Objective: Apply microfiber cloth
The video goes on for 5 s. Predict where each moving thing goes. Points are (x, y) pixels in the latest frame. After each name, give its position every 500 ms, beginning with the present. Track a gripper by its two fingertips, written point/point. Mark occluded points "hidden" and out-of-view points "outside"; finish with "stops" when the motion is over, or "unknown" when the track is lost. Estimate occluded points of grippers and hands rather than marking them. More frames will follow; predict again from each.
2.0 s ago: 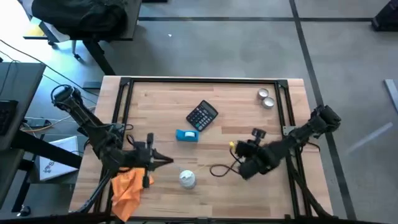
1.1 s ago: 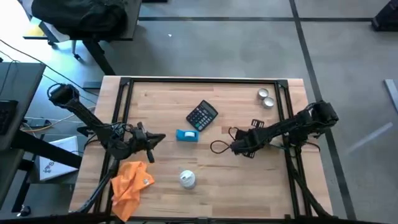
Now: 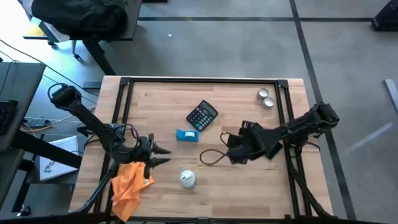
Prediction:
orange microfiber cloth: (129, 189) (129, 189) (129, 189) (129, 189) (153, 167) (174, 133) (191, 152) (197, 138) (244, 129) (254, 135) (249, 137)
left gripper: (172, 152)/(171, 159) (155, 177)/(155, 184) (139, 183)/(132, 192) (132, 186)/(131, 188) (151, 159)/(151, 161) (173, 132)/(173, 134) (194, 138)/(193, 140) (198, 127)/(198, 133) (182, 134)/(182, 142) (180, 142)/(180, 151) (180, 146)/(180, 155)
right gripper: (243, 147)/(244, 138) (242, 159)/(247, 151) (240, 161)/(246, 152) (240, 161)/(246, 152) (225, 159)/(230, 147) (203, 142)/(207, 131) (195, 141)/(198, 130) (201, 134)/(201, 132) (244, 125)/(244, 123) (256, 131)/(256, 129) (256, 134)/(255, 131)

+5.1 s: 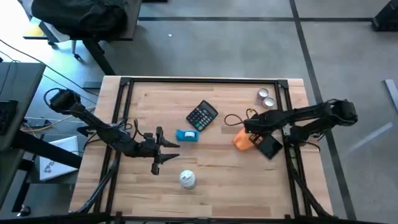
orange microfiber cloth: (248, 138) (235, 134) (253, 133) (243, 147) (248, 157) (235, 147) (229, 145) (225, 153) (228, 153) (236, 149) (243, 145)
black smartphone: (263, 141) (257, 141) (261, 146) (253, 152) (252, 152) (252, 153) (252, 153) (252, 156) (252, 156) (254, 154) (256, 152)
right gripper: (256, 134)/(255, 131) (244, 131)/(244, 129) (260, 133)/(259, 130) (249, 143)/(249, 141) (253, 151)/(253, 148) (245, 147)/(244, 144) (239, 144)/(239, 142) (236, 148)/(235, 145) (238, 146)/(237, 144) (245, 143)/(244, 141) (251, 141)/(251, 138)

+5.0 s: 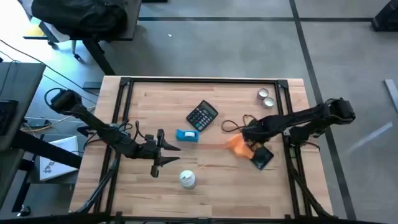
orange microfiber cloth: (243, 145) (243, 144) (243, 144) (246, 154) (258, 169) (248, 158) (237, 154) (240, 157) (229, 157) (228, 157) (226, 153)
black smartphone: (256, 152) (256, 152) (256, 152) (255, 151) (254, 149) (252, 148) (243, 147) (236, 144) (228, 141) stops
left gripper: (181, 149)/(180, 158) (181, 149)/(180, 158) (181, 149)/(180, 158) (181, 149)/(180, 158) (181, 149)/(180, 158) (181, 149)/(180, 158) (185, 148)/(185, 157) (195, 138)/(196, 147) (205, 127)/(206, 136) (213, 127)/(214, 136) (220, 126)/(220, 136)
right gripper: (251, 141)/(251, 138) (251, 140)/(251, 137) (251, 140)/(250, 138) (251, 148)/(250, 146) (257, 158)/(257, 156) (250, 148)/(250, 146) (243, 146)/(242, 143) (245, 151)/(245, 149) (237, 152)/(236, 150) (235, 151)/(234, 149) (232, 148)/(231, 145)

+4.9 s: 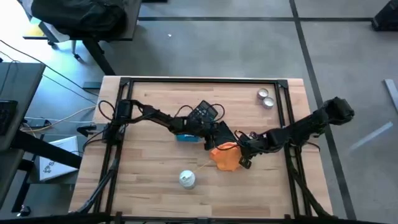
orange microfiber cloth: (226, 156) (223, 142) (220, 150) (219, 157) (220, 162) (222, 149) (222, 142) (222, 158) (228, 163) (233, 140) (230, 133)
left gripper: (220, 126)/(220, 136) (220, 126)/(220, 136) (221, 128)/(220, 137) (221, 128)/(220, 137) (221, 129)/(220, 138) (220, 130)/(220, 138) (220, 129)/(220, 138) (220, 130)/(220, 139) (221, 133)/(220, 142) (223, 142)/(221, 150) (223, 146)/(221, 155)
right gripper: (233, 151)/(233, 148) (226, 136)/(225, 134) (223, 141)/(223, 138) (224, 147)/(224, 144) (225, 150)/(224, 147) (225, 139)/(225, 137) (221, 135)/(221, 132) (227, 149)/(227, 146) (235, 155)/(235, 152) (238, 138)/(238, 135) (233, 133)/(233, 130)

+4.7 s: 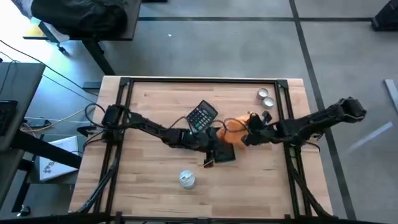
orange microfiber cloth: (234, 131) (227, 134) (220, 136) (218, 133) (216, 134) (224, 127) (226, 124) (227, 124) (228, 123) (240, 138) (249, 157)
left gripper: (223, 145)/(221, 154) (224, 147)/(221, 155) (224, 148)/(221, 157) (224, 148)/(222, 156) (225, 147)/(222, 156) (225, 147)/(222, 156) (225, 147)/(222, 156) (225, 147)/(222, 156) (225, 147)/(222, 156) (223, 148)/(220, 157) (212, 137)/(211, 146)
right gripper: (239, 131)/(239, 129) (229, 134)/(229, 131) (218, 136)/(218, 134) (219, 133)/(219, 130) (218, 135)/(218, 132) (226, 130)/(227, 127) (229, 129)/(229, 126) (228, 129)/(229, 126) (228, 129)/(229, 127) (244, 139)/(244, 137) (254, 154)/(254, 152)

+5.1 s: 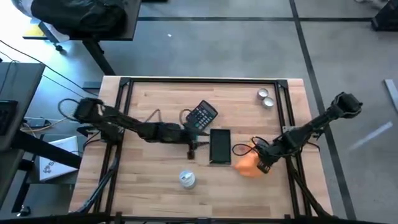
orange microfiber cloth: (251, 161) (257, 168) (262, 175) stops
black smartphone: (220, 146) (220, 146) (220, 146) (220, 146) (220, 146) (216, 146) (212, 146) (210, 146) (213, 145) (217, 144) (218, 143)
left gripper: (210, 134)/(209, 143) (202, 135)/(201, 143) (195, 135)/(194, 144) (202, 135)/(201, 142) (208, 137)/(208, 144) (210, 141)/(209, 147) (211, 144)/(210, 151) (210, 147)/(208, 154) (211, 148)/(209, 154) (214, 146)/(212, 153) (215, 146)/(213, 152)
right gripper: (256, 157)/(256, 155) (262, 162)/(259, 157) (267, 167)/(263, 159) (244, 159)/(243, 148) (229, 160)/(229, 150) (225, 160)/(225, 151) (220, 160)/(221, 152) (218, 160)/(218, 151) (218, 160)/(219, 152) (219, 163)/(221, 155) (222, 167)/(224, 159)

